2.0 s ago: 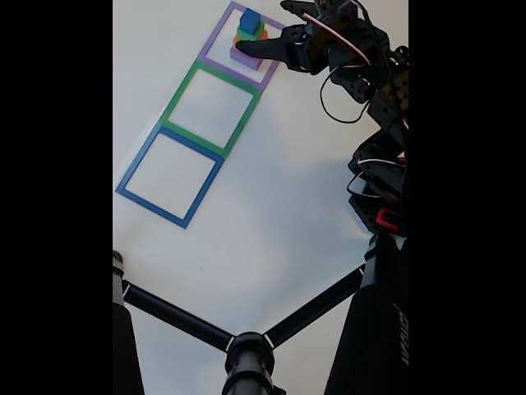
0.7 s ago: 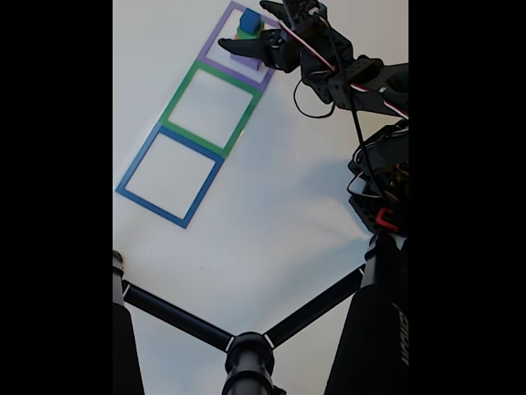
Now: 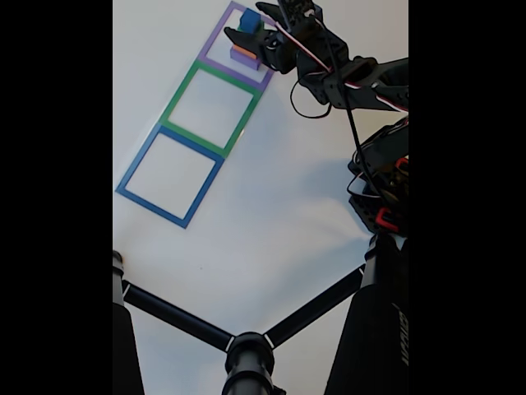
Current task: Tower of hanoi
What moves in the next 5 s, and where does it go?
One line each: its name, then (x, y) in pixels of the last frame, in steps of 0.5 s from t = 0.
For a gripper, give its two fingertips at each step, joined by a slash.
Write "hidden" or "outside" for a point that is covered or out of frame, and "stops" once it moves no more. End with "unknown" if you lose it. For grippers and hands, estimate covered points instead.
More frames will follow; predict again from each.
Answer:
small blue cube: (250, 21) (250, 21) (250, 21) (251, 19) (248, 20) (244, 19) (252, 24) (261, 30) (264, 40) (257, 70) (240, 84)
black robot gripper: (224, 30)/(256, 4) (230, 28)/(255, 9) (236, 27)/(256, 12) (239, 23)/(256, 10) (238, 24)/(254, 12) (233, 23)/(249, 9) (241, 30)/(257, 14) (249, 36)/(265, 19) (253, 48)/(268, 29) (247, 77)/(261, 59) (231, 90)/(244, 74)

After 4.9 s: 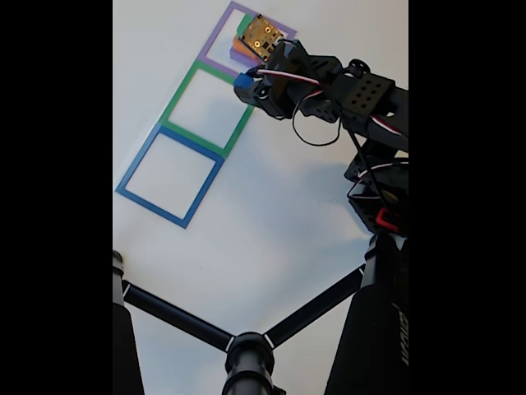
small blue cube: (244, 82) (224, 89) (221, 95) stops
black robot gripper: (235, 89)/(248, 72) (215, 95)/(228, 79) (213, 100)/(224, 84) (206, 105)/(220, 83) (219, 77)/(230, 60) (244, 44)/(251, 33) (295, 23)/(304, 16) (346, 2)/(356, 0) (285, 1)/(303, 0) (244, 8)/(273, 0) (235, 29)/(272, 1)

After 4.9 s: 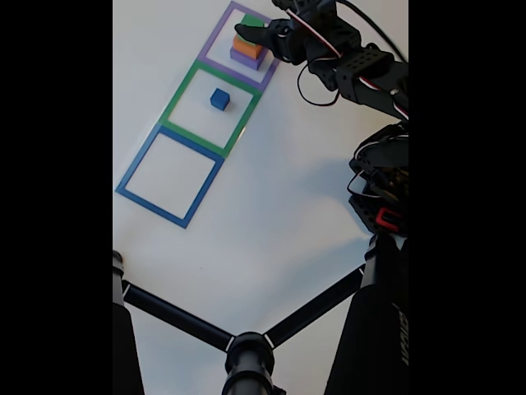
green cube: (251, 30) (251, 30) (251, 29) (251, 28) (251, 27) (251, 24) (250, 10) (254, 14) (266, 50) (278, 86) (261, 116)
black robot gripper: (235, 27)/(272, 0) (234, 35)/(273, 6) (235, 34)/(268, 9) (236, 32)/(263, 12) (237, 30)/(260, 14) (237, 28)/(260, 12) (236, 12)/(259, 5) (240, 17)/(261, 12) (252, 59)/(268, 41) (265, 101)/(276, 70) (248, 134)/(256, 97)

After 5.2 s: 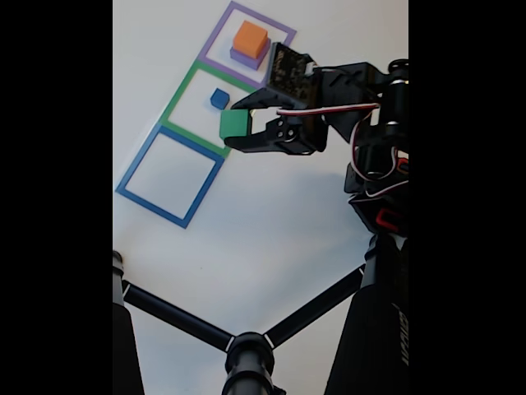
green cube: (236, 124) (194, 157) (190, 160) (184, 164) (178, 168) stops
black robot gripper: (224, 142)/(232, 107) (184, 172)/(189, 142) (182, 174)/(186, 146) (176, 177)/(180, 150) (170, 181)/(174, 154) (166, 183)/(170, 145) (182, 158)/(187, 120) (230, 92)/(236, 70) (273, 52)/(280, 39) (224, 91)/(251, 51) (201, 103)/(229, 57)

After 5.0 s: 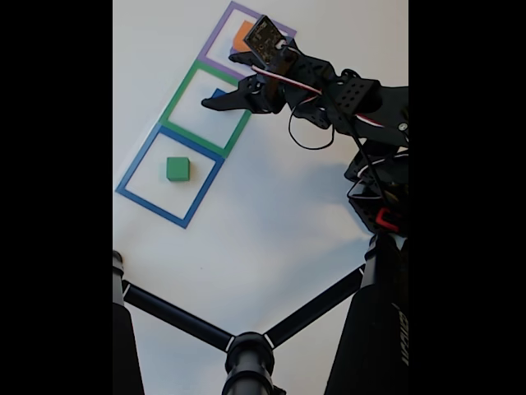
small blue cube: (219, 99) (219, 99) (219, 99) (221, 97) (218, 93) (216, 81) (230, 74) (247, 95) (205, 128) (190, 146) (184, 157)
black robot gripper: (201, 103)/(229, 57) (205, 119)/(230, 75) (206, 117)/(226, 83) (211, 105)/(224, 86) (208, 99)/(220, 82) (207, 89)/(219, 70) (221, 86)/(233, 62) (236, 111)/(244, 81) (196, 141)/(202, 115) (182, 158)/(187, 135) (177, 168)/(181, 145)

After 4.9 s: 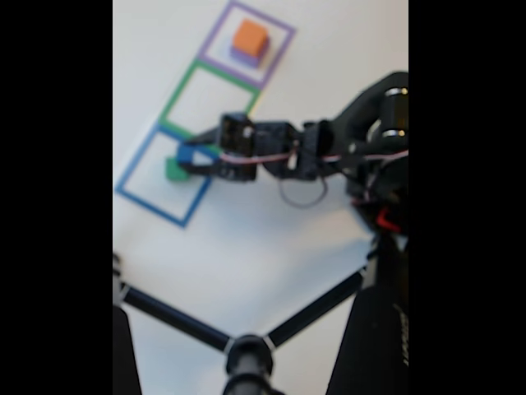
small blue cube: (186, 155) (178, 164) stops
black robot gripper: (178, 166)/(183, 143) (171, 175)/(173, 153) (168, 175)/(172, 152) (167, 174)/(171, 146) (164, 152)/(167, 133) (216, 117)/(221, 102) (281, 79)/(289, 67) (334, 52)/(344, 43) (325, 47)/(348, 30) (266, 43)/(310, 10) (242, 42)/(288, 6)

